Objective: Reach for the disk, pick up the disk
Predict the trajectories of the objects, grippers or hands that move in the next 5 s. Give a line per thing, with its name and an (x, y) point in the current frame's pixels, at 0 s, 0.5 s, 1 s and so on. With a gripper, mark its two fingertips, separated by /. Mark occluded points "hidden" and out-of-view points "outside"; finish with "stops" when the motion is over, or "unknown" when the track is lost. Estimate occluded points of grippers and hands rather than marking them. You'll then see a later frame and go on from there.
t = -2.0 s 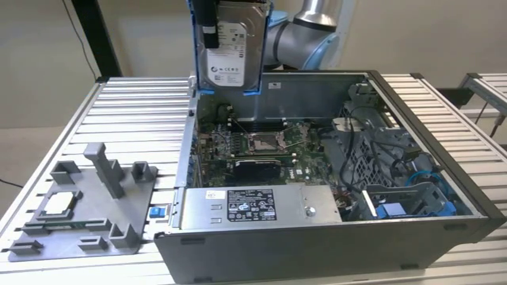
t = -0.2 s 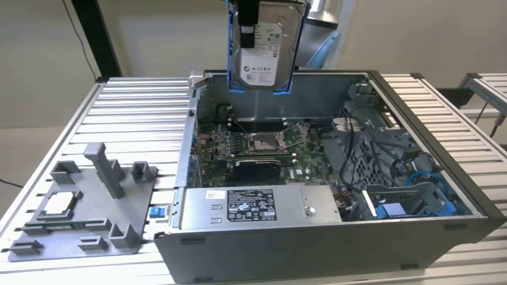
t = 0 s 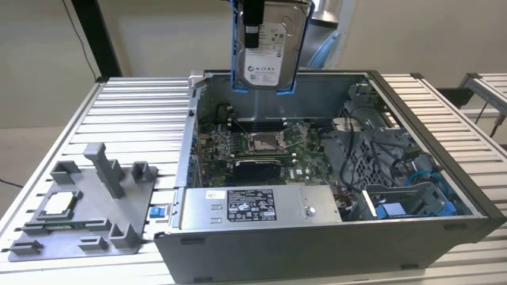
hard disk in blue caddy: (269, 45) (278, 45) (288, 45) (298, 45) (307, 45) (315, 45) (319, 45) (321, 45) (324, 45) stops
gripper: (249, 45)/(249, 45) (259, 45)/(259, 45) (268, 45)/(268, 45) (277, 45)/(277, 45) (286, 45)/(286, 45) (294, 45)/(294, 45) (303, 44)/(303, 44) (306, 44)/(306, 44) stops

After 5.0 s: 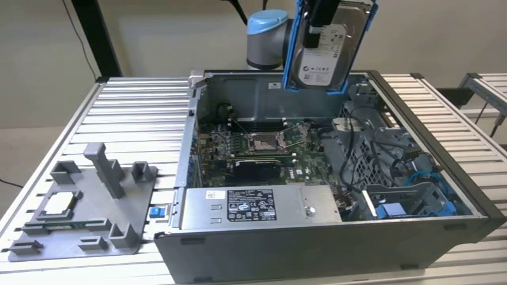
hard disk in blue caddy: (327, 45) (329, 47) (331, 50) (333, 53) (336, 57) (339, 61) (342, 66) (346, 70) (349, 74) (351, 78) (356, 84)
gripper: (307, 45)/(307, 45) (308, 47)/(308, 47) (310, 50)/(310, 50) (311, 53)/(311, 53) (313, 56)/(313, 56) (316, 61)/(316, 61) (319, 65)/(319, 65) (322, 70)/(322, 70) (324, 74)/(324, 74) (326, 77)/(326, 77) (329, 82)/(329, 82)

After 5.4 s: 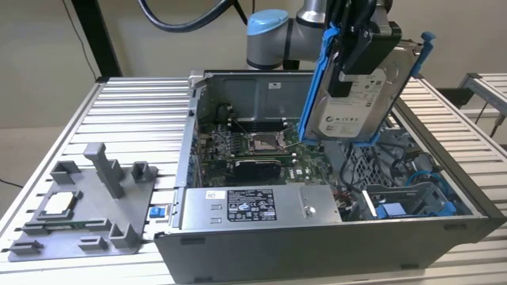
hard disk in blue caddy: (361, 90) (368, 98) (373, 105) (382, 116) (391, 122) (401, 126) (422, 126) (447, 125) (467, 124) (476, 125) (477, 127)
gripper: (333, 89)/(333, 89) (338, 98)/(338, 98) (343, 107)/(343, 107) (349, 116)/(349, 116) (355, 126)/(355, 126) (366, 129)/(366, 129) (385, 128)/(385, 128) (405, 127)/(405, 127) (425, 126)/(425, 126) (440, 126)/(440, 126) (441, 129)/(441, 129)

